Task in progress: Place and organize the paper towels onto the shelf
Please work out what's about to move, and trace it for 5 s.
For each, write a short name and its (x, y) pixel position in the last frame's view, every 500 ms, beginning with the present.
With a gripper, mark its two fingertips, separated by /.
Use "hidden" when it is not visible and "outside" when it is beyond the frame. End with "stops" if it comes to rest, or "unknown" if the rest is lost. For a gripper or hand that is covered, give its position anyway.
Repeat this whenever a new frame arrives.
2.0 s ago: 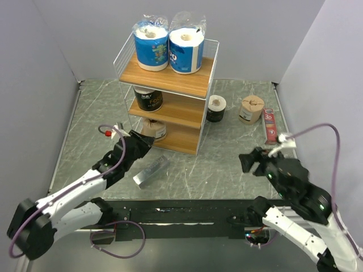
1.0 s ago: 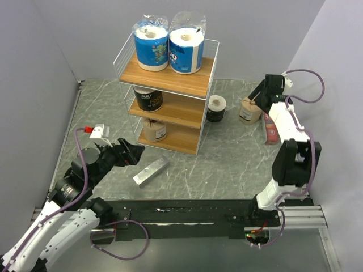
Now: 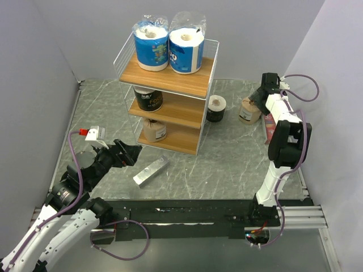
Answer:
brown paper-wrapped roll: (250, 110) (249, 110) (244, 107) (228, 132) (200, 155) (179, 155) (172, 146) (175, 144) (177, 143) (178, 140) (178, 139)
robot's left gripper: (124, 145)/(141, 145) (123, 145)/(140, 145) (122, 145)/(139, 144) (121, 145)/(138, 145) (118, 145)/(135, 144) (116, 145)/(133, 144) (118, 147)/(134, 144) (113, 148)/(128, 144) (107, 148)/(121, 144) stops
robot's right gripper: (254, 102)/(264, 112) (254, 107)/(260, 112) (250, 104)/(255, 109) (237, 131)/(244, 134) (206, 155)/(214, 153) (182, 155)/(191, 157) (177, 143)/(184, 149) (178, 147)/(185, 153) (182, 142)/(189, 148) (181, 139)/(187, 146) (181, 136)/(190, 146)

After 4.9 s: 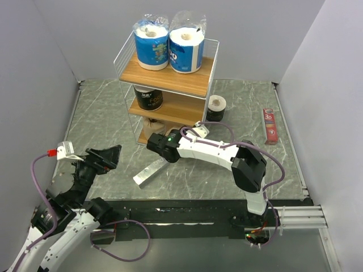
brown paper-wrapped roll: (178, 139) (178, 139) (179, 139) (179, 139) (179, 139) (179, 139) (179, 139) (179, 138) (181, 134) stops
robot's right gripper: (181, 136)/(189, 144) (177, 132)/(189, 143) (177, 141)/(190, 149) (190, 146)/(206, 150) (188, 142)/(211, 142) (181, 155)/(204, 143) (166, 156)/(170, 149) (170, 159)/(171, 157) (177, 145)/(177, 144) (176, 139)/(177, 138) (171, 166)/(172, 163)

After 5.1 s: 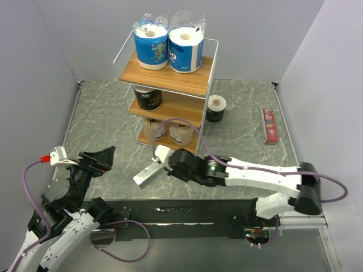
black-wrapped paper roll: (216, 108) (216, 108) (216, 108) (216, 108) (216, 108) (216, 108) (218, 113) (223, 125) (212, 155) (195, 175) (188, 178)
robot's left gripper: (100, 151)/(113, 145) (100, 151)/(113, 145) (101, 151)/(114, 145) (103, 151)/(117, 145) (104, 151)/(118, 145) (104, 151)/(118, 145) (104, 151)/(118, 145) (104, 151)/(118, 145) (112, 150)/(128, 146) (144, 157)/(158, 156) (158, 175)/(171, 172)
robot's right gripper: (178, 171)/(179, 168) (216, 165)/(224, 164) (225, 135)/(243, 141) (224, 99)/(236, 109) (219, 100)/(229, 108) (219, 101)/(227, 109) (219, 104)/(225, 108) (229, 122)/(236, 125) (219, 155)/(227, 156) (199, 172)/(207, 172) (191, 173)/(203, 174)

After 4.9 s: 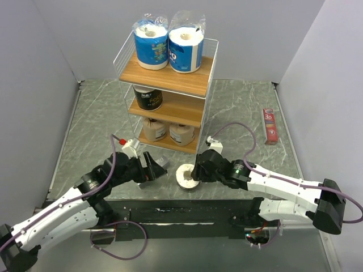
black-wrapped paper roll: (188, 177) (190, 178) (190, 178) (190, 178) (186, 170) (181, 157) (169, 128) (170, 125) (172, 118) (178, 112) (180, 110)
robot's left gripper: (154, 173)/(167, 171) (167, 178)/(180, 173) (174, 176)/(188, 171) (176, 176)/(188, 172) (177, 176)/(185, 173) (169, 157)/(176, 154) (153, 125)/(161, 122) (156, 120)/(164, 117) (156, 115)/(164, 112) (164, 108)/(171, 105) (163, 105)/(174, 99)
robot's right gripper: (191, 174)/(201, 174) (203, 166)/(216, 169) (216, 169)/(229, 172) (222, 169)/(234, 173) (223, 170)/(236, 173) (225, 170)/(237, 173) (227, 171)/(240, 175) stops

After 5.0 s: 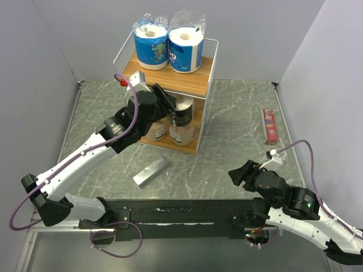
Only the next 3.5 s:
black-wrapped paper roll: (180, 110) (180, 109) (180, 108) (181, 106) (181, 104) stops
robot's left gripper: (162, 105)/(175, 98) (154, 103)/(166, 97) (174, 118)/(182, 115) (174, 113)/(182, 110) (175, 109)/(184, 106) (175, 106)/(184, 103) (163, 118)/(176, 115) (144, 129)/(160, 132)
robot's right gripper: (228, 171)/(241, 175) (228, 171)/(241, 175) (229, 171)/(242, 175) (228, 171)/(241, 174) (228, 171)/(241, 173) (228, 171)/(241, 173) (229, 170)/(245, 171) (234, 161)/(249, 159)

